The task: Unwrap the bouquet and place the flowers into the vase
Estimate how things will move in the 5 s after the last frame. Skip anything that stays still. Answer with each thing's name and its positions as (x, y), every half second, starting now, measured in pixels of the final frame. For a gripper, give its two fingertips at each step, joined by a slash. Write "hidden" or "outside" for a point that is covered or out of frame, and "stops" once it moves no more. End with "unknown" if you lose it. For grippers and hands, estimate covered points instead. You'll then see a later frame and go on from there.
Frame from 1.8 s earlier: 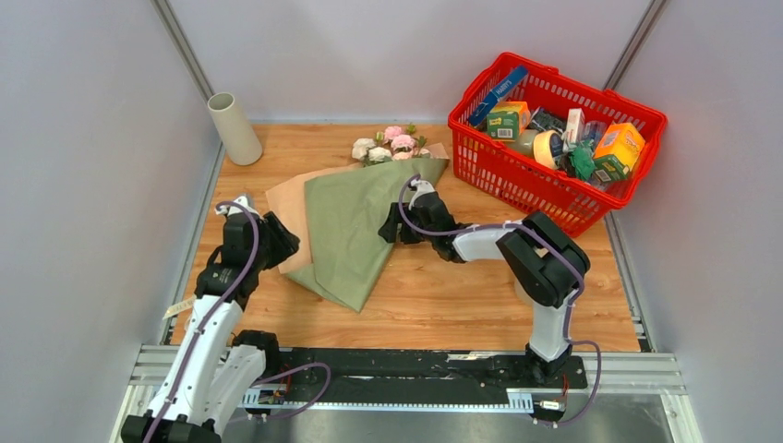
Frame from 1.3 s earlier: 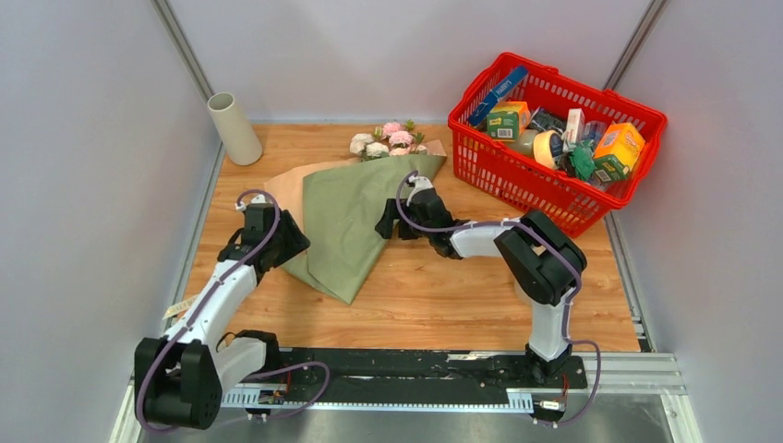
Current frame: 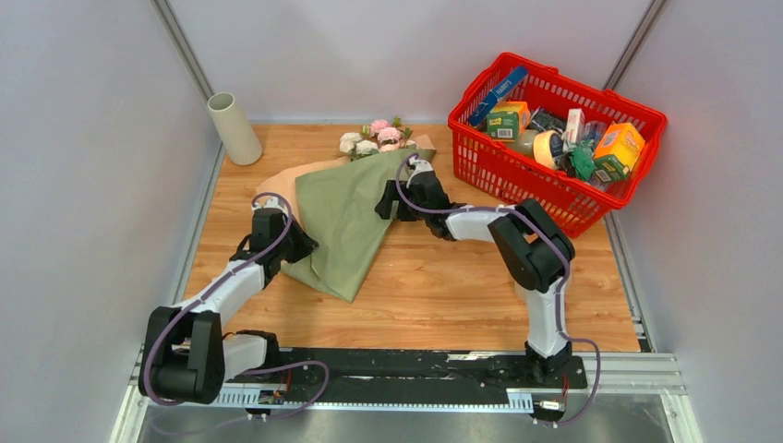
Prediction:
green and peach wrapping paper: (341, 219) (344, 218) (349, 221) (362, 226) (371, 232) stops
robot's left gripper: (316, 244)/(316, 244) (330, 234)/(330, 234) (379, 261)/(383, 262) (391, 271)/(397, 273) (350, 226)/(368, 229) (294, 242)/(317, 243) (277, 239)/(301, 238) (273, 240)/(297, 238) (274, 240)/(297, 239) (274, 241)/(298, 240) (292, 244)/(313, 244)
robot's right gripper: (378, 207)/(403, 207) (398, 202)/(424, 198) (427, 190)/(455, 184) (440, 198)/(469, 196) (416, 219)/(442, 217) (422, 269)/(441, 270) (409, 262)/(429, 260) (364, 284)/(385, 274) (355, 294)/(375, 283) (351, 298)/(368, 286) (358, 281)/(375, 274)

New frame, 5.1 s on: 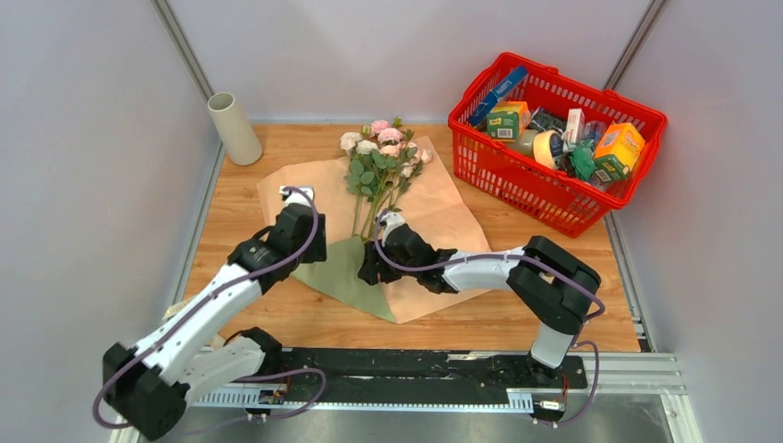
green and peach wrapping paper: (374, 235) (374, 235) (374, 234) (373, 234) (370, 235) (369, 238) (369, 240) (369, 240) (368, 243) (363, 248) (363, 248)
robot's left gripper: (300, 245)/(321, 244) (327, 230)/(346, 233) (342, 241)/(355, 247) (349, 249)/(349, 249) (343, 253)/(343, 253) (340, 256)/(340, 256) (336, 255)/(338, 255) (333, 257)/(335, 258) (302, 225)/(320, 224) (301, 251)/(317, 246) (316, 276)/(330, 270)
robot's right gripper: (359, 274)/(375, 268) (361, 264)/(378, 259) (371, 267)/(389, 261) (371, 265)/(389, 259) (369, 268)/(386, 263) (364, 278)/(380, 271) (359, 285)/(373, 277) (344, 252)/(354, 248) (328, 301)/(336, 294) (340, 320)/(349, 313) (361, 308)/(372, 301)

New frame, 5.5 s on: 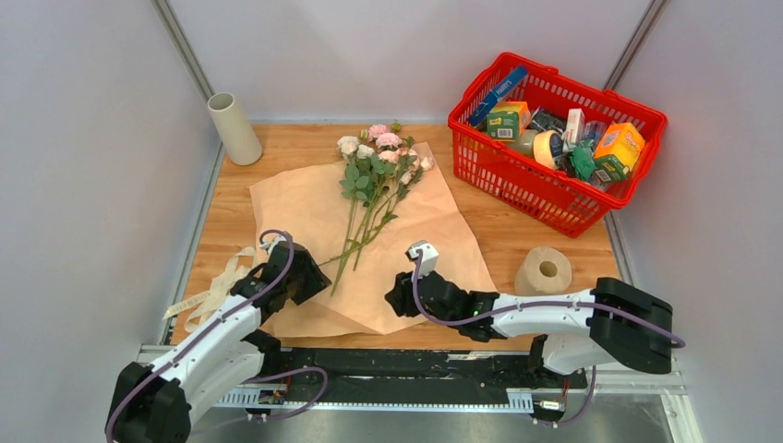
white rose stem with two large blooms: (355, 184) (355, 184) (355, 184) (355, 184) (355, 184) (355, 184) (355, 184) (355, 184) (355, 184) (327, 157) (299, 131)
robot's left gripper: (316, 289)/(329, 281) (300, 272)/(313, 263) (282, 241)/(298, 234) (284, 245)/(301, 239) (307, 242)/(323, 241) (332, 225)/(345, 226) (352, 203)/(362, 204) (353, 207)/(361, 208) (355, 208)/(355, 208) (346, 192)/(346, 192) (312, 173)/(312, 173)
robot's right gripper: (386, 295)/(398, 290) (352, 295)/(360, 290) (303, 332)/(308, 328) (309, 348)/(314, 344) (333, 318)/(344, 309) (382, 295)/(410, 276) (411, 289)/(439, 274) (419, 290)/(447, 277) stops

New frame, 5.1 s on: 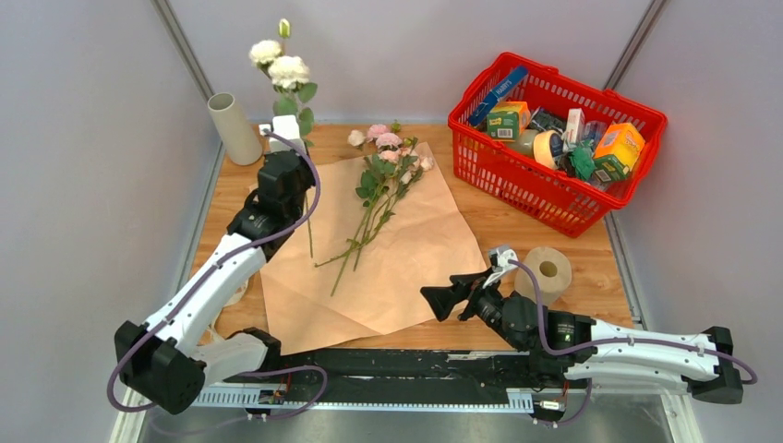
white rose stem with two large blooms: (292, 125) (263, 73) (255, 52) (243, 34) (213, 34) (224, 52) (236, 70) (242, 76) stops
robot's left gripper: (302, 156)/(302, 156) (266, 85)/(266, 85) (262, 46)/(262, 46) (240, 27)/(240, 27) (214, 39)/(214, 39) (210, 81)/(227, 77) (220, 128)/(239, 122) (245, 159)/(263, 155) (323, 230)/(335, 232) (325, 254)/(337, 257) (328, 262)/(340, 265)
robot's right gripper: (423, 289)/(450, 278) (422, 290)/(450, 279) (416, 289)/(446, 274) (412, 281)/(445, 260) (413, 279)/(447, 257) (412, 279)/(444, 257) (418, 287)/(447, 266) (412, 293)/(440, 275) (407, 296)/(435, 281) stops

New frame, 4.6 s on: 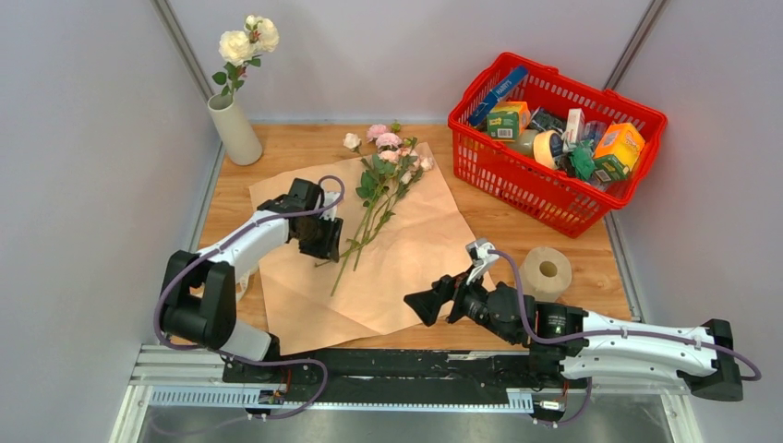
robot's left gripper: (326, 257)/(338, 260) (328, 263)/(339, 266) (328, 268)/(337, 271) (337, 270)/(339, 271) (332, 245)/(344, 250) (334, 256)/(344, 260) (340, 263)/(340, 263) (343, 260)/(343, 260) (350, 269)/(350, 269) stops
robot's right gripper: (406, 297)/(433, 284) (407, 297)/(433, 284) (407, 298)/(432, 285) (410, 296)/(434, 283) (409, 296)/(433, 284) (413, 295)/(435, 283) (413, 295)/(436, 282) (408, 297)/(432, 286) (394, 267)/(422, 263) (381, 244)/(399, 247) (359, 246)/(371, 249)

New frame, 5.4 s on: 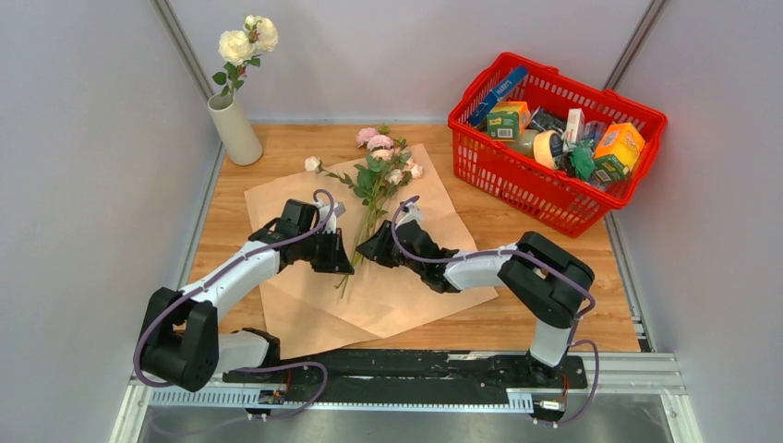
bunch of pink flower stems: (369, 198) (368, 198) (360, 197) (351, 195) (347, 195) (348, 197) (348, 198) (348, 198) (351, 200) (354, 202) (356, 204)
robot's left gripper: (353, 272)/(353, 272) (353, 271)/(353, 271) (352, 270)/(352, 270) (347, 272)/(347, 272) (353, 274)/(353, 274) (354, 277)/(354, 277) (354, 279)/(354, 279) (354, 279)/(354, 279) (345, 275)/(357, 275) (363, 233)/(368, 233) (368, 231)/(372, 230)
robot's right gripper: (359, 246)/(366, 248) (361, 250)/(369, 252) (358, 260)/(364, 262) (358, 255)/(358, 255) (354, 250)/(356, 251) (354, 236)/(369, 240) (361, 230)/(374, 236) (362, 235)/(363, 235) (369, 235)/(369, 235) (372, 238)/(372, 238) (376, 241)/(376, 241)

